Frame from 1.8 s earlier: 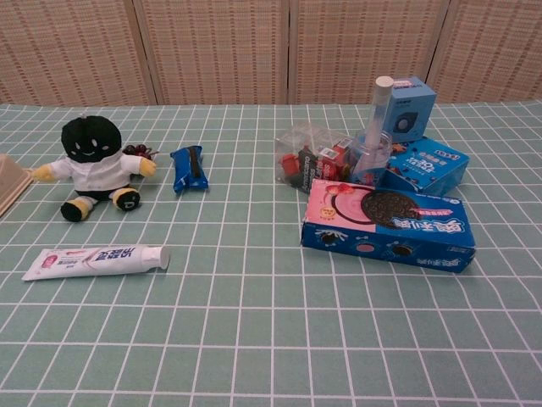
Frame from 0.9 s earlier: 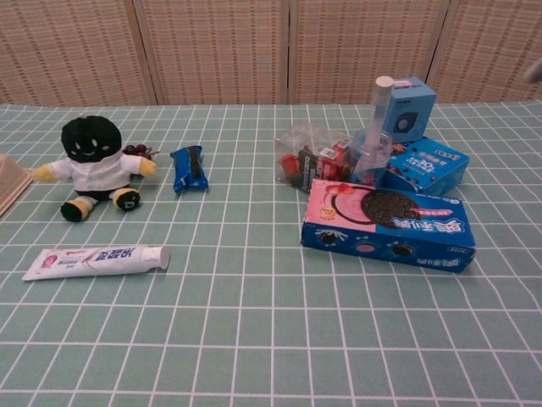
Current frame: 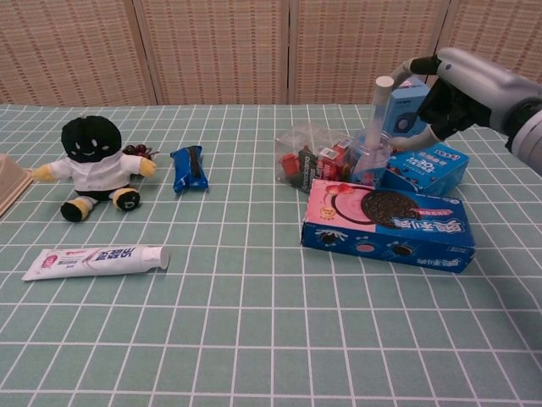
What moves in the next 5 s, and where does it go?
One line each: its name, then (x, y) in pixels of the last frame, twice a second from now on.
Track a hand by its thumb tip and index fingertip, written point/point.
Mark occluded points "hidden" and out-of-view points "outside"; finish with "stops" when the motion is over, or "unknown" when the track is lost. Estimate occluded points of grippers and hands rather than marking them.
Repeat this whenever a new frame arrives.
clear test tube with white stopper: (374, 128) (372, 128) (369, 125) (372, 112) (372, 86) (371, 43) (369, 33) (365, 57) (362, 74) (352, 89) (347, 98)
right robot hand: (389, 142)/(385, 92) (371, 140)/(366, 114) (360, 134)/(351, 132) (364, 118)/(354, 118) (365, 89)/(353, 92) (364, 44)/(347, 54) (367, 28)/(344, 48) (366, 49)/(343, 68) (361, 69)/(339, 88) (351, 85)/(328, 105) (346, 97)/(323, 118)

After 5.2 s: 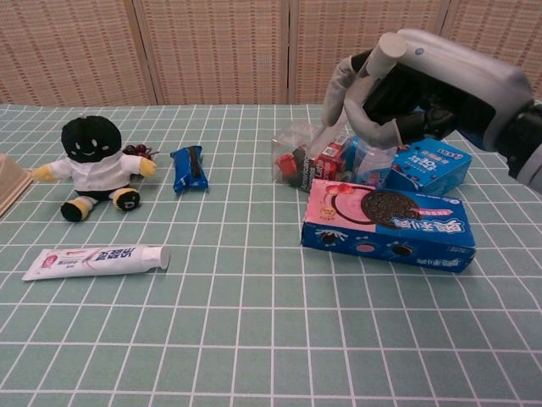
clear test tube with white stopper: (351, 97) (345, 109) (351, 114) (336, 120) (342, 116) (346, 103) (373, 58) (411, 52) (425, 66) (425, 79) (402, 100)
right robot hand: (348, 102)/(327, 123) (341, 111)/(319, 131) (347, 120)/(329, 142) (336, 115)/(313, 136) (341, 114)/(318, 136) (345, 100)/(322, 120) (386, 32)/(359, 53) (426, 22)/(400, 38) (434, 46)/(410, 59) (425, 69)/(403, 81) (404, 89)/(383, 100)

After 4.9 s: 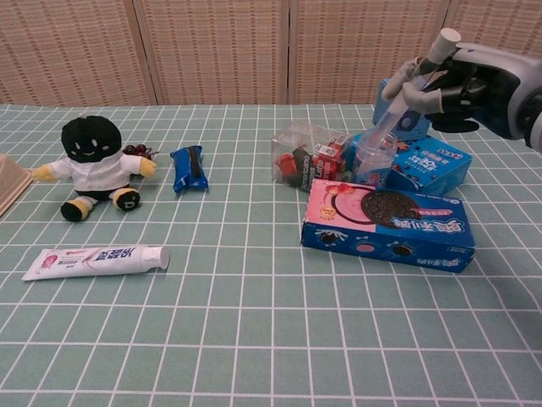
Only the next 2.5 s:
clear test tube with white stopper: (405, 98) (390, 112) (384, 119) (375, 127) stops
right robot hand: (406, 86)/(385, 97) (392, 100)/(373, 111) (381, 113)/(365, 116) (359, 138)/(353, 104) (393, 118)/(384, 63) (467, 118)/(457, 17)

